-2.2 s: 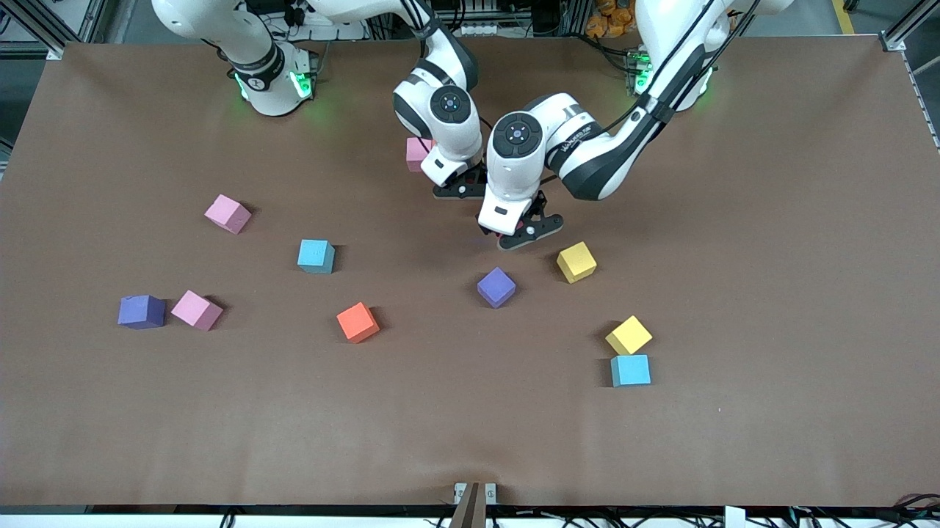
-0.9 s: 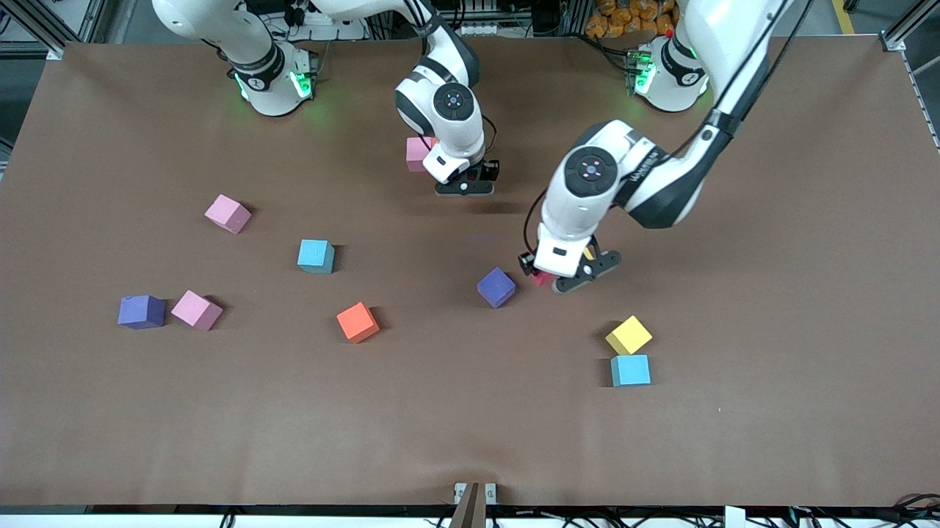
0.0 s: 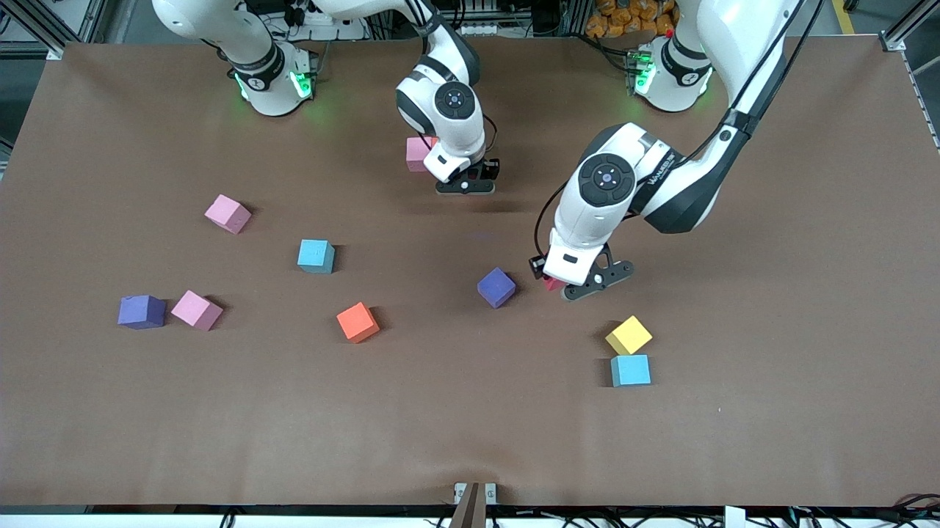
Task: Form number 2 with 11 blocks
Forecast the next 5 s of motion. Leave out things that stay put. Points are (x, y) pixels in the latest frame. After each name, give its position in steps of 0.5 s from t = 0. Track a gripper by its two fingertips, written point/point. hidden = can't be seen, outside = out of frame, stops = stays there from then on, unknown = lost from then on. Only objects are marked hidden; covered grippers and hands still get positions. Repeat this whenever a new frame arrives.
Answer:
red block: (558, 277) (539, 267) (527, 264) hidden hidden hidden (473, 216) (470, 212) stops
robot's left gripper: (545, 275)/(570, 264) (524, 263)/(550, 254) (511, 260)/(535, 250) (486, 244)/(513, 238) (468, 235)/(494, 232) (459, 219)/(483, 217) (460, 218)/(483, 216) (458, 213)/(481, 212) stops
robot's right gripper: (461, 183)/(482, 182) (450, 181)/(485, 181) (451, 182)/(486, 182) (448, 175)/(484, 174) (401, 146)/(441, 141) (328, 149)/(372, 146) (244, 227)/(291, 233) (230, 308)/(275, 314) (249, 307)/(290, 305) (279, 281)/(316, 279) (282, 278)/(318, 277)

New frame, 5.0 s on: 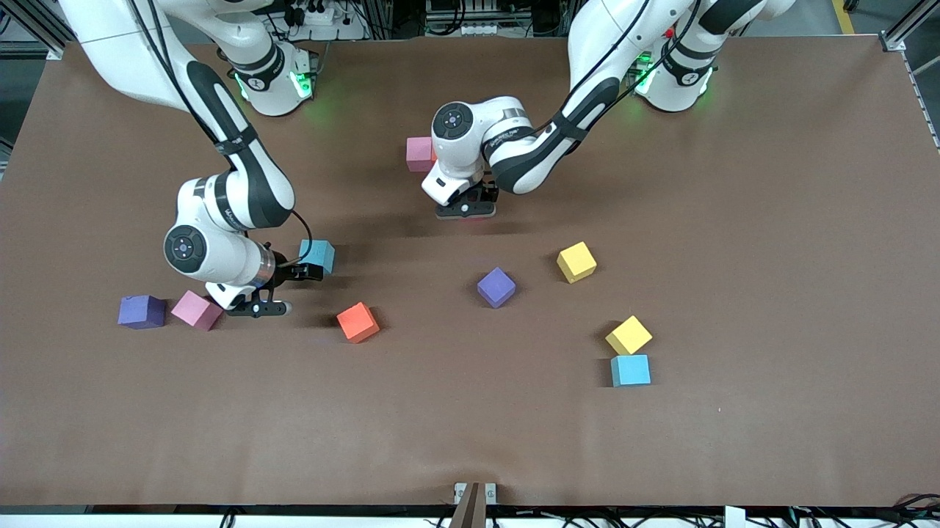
light blue block: (316, 255) (316, 255) (316, 255) (316, 255) (316, 255) (316, 255) (316, 255) (318, 259) (320, 262) (344, 238) (271, 226)
robot's left gripper: (458, 207)/(481, 205) (458, 206)/(482, 204) (459, 205)/(482, 203) (458, 203)/(481, 201) (458, 200)/(482, 198) (452, 200)/(488, 197) (445, 220)/(483, 212) (475, 276)/(509, 256) (477, 293)/(509, 271) (476, 293)/(506, 270) (480, 289)/(500, 273)
robot's right gripper: (282, 278)/(318, 277) (285, 274)/(321, 273) (287, 272)/(323, 271) (291, 266)/(327, 265) (294, 260)/(329, 258) (299, 257)/(330, 255) (302, 256)/(329, 254) (305, 256)/(327, 254) (307, 261)/(330, 255) (331, 238)/(353, 226) (254, 229)/(278, 214)

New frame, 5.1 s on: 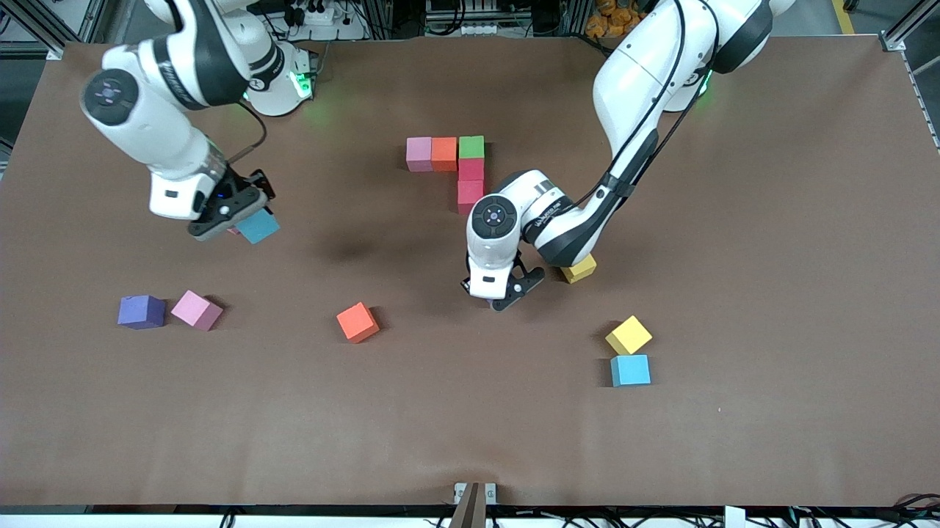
purple block: hidden hidden (483, 269) (464, 241) (444, 215) (434, 200) (434, 197) (436, 195) (439, 195) stops
light blue block: (256, 224) (235, 226) (228, 231) (235, 233) (246, 234) (254, 235) (256, 235) (260, 235) (268, 236) (271, 238) (275, 239)
robot's left gripper: (481, 289)/(499, 274) (481, 289)/(499, 274) (474, 271)/(488, 255) (450, 242)/(460, 223) (422, 210)/(430, 190) (420, 206)/(425, 186) (420, 200)/(423, 180) (423, 201)/(425, 181) (427, 202)/(430, 182) stops
robot's right gripper: (244, 227)/(268, 212) (219, 231)/(244, 215) (215, 237)/(240, 221) (221, 238)/(245, 223) (231, 239)/(255, 223) (243, 239)/(266, 222) (242, 242)/(259, 221) (246, 244)/(260, 221) (253, 246)/(266, 223) (257, 247)/(270, 224) (262, 250)/(274, 227)

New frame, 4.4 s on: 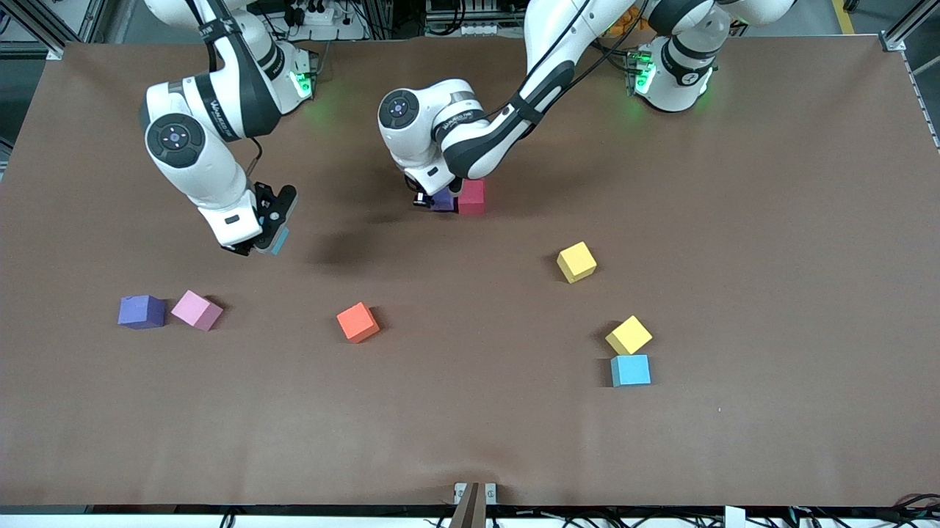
light blue block: (270, 238) (274, 239) (278, 241) (278, 241) (278, 241) (278, 241) (290, 239) (337, 229) (367, 214) (396, 200) (413, 192)
robot's left gripper: (429, 202)/(432, 183) (431, 204)/(433, 185) (431, 205)/(434, 186) (433, 205)/(436, 186) (432, 209)/(437, 181) (429, 211)/(436, 178) (450, 223)/(458, 186) (516, 279)/(525, 239) (615, 333)/(626, 290) (673, 333)/(689, 289) (675, 289)/(700, 249)
robot's right gripper: (256, 247)/(269, 224) (262, 250)/(274, 227) (264, 251)/(275, 228) (264, 251)/(276, 228) (264, 252)/(276, 230) (264, 253)/(276, 230) (271, 251)/(282, 228) (328, 240)/(333, 217) (365, 228)/(368, 207) (396, 208)/(399, 188) (411, 202)/(413, 182)

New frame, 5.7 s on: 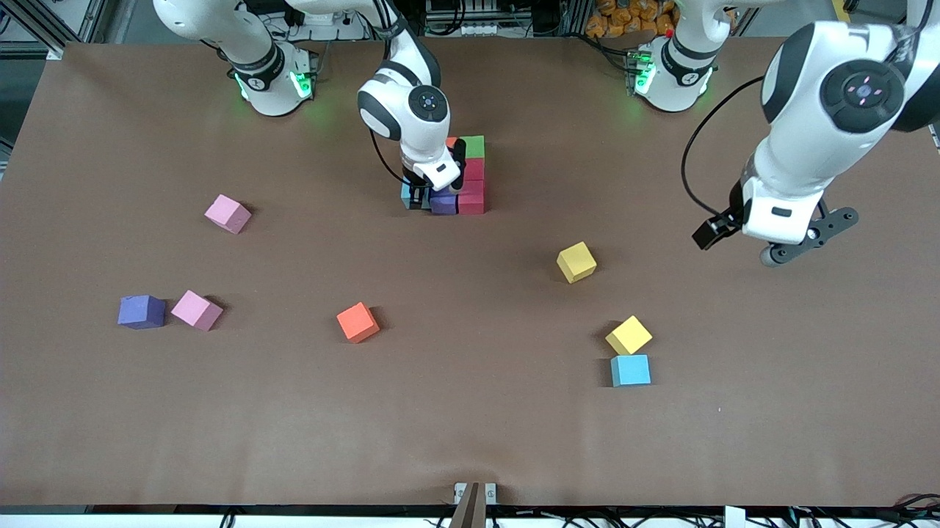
robot's left gripper: (705, 245)/(749, 220) (696, 234)/(749, 223) (681, 262)/(731, 260) (683, 289)/(730, 287) (714, 296)/(761, 295) (712, 298)/(760, 300) (702, 299)/(749, 301) (695, 300)/(742, 301) stops
robot's right gripper: (415, 205)/(417, 185) (416, 206)/(418, 187) (418, 207)/(420, 188) (419, 207)/(421, 188) (421, 212)/(424, 185) (421, 214)/(425, 182) (419, 211)/(423, 179) (407, 207)/(414, 174) (364, 233)/(383, 199) (322, 284)/(362, 263) (324, 338)/(364, 322)

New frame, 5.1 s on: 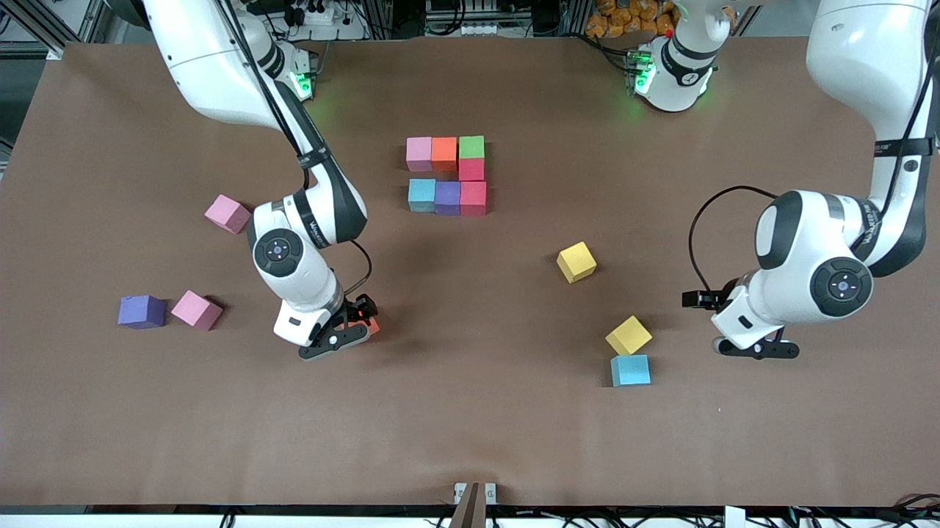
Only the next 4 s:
orange block: (357, 323) (357, 323) (357, 323) (357, 323) (357, 323) (358, 321) (387, 284) (415, 247) hidden
robot's left gripper: (691, 304)/(737, 305) (679, 309)/(724, 310) (675, 316)/(720, 314) (670, 316)/(714, 314) (667, 321)/(710, 314) (659, 327)/(699, 314) (650, 334)/(687, 315) (640, 350)/(669, 323) (628, 360)/(651, 331)
robot's right gripper: (326, 339)/(366, 323) (333, 336)/(371, 319) (334, 336)/(371, 317) (336, 335)/(371, 316) (346, 333)/(369, 322) (350, 329)/(375, 321) (383, 274)/(408, 274) (404, 242)/(428, 241) (418, 219)/(441, 217)

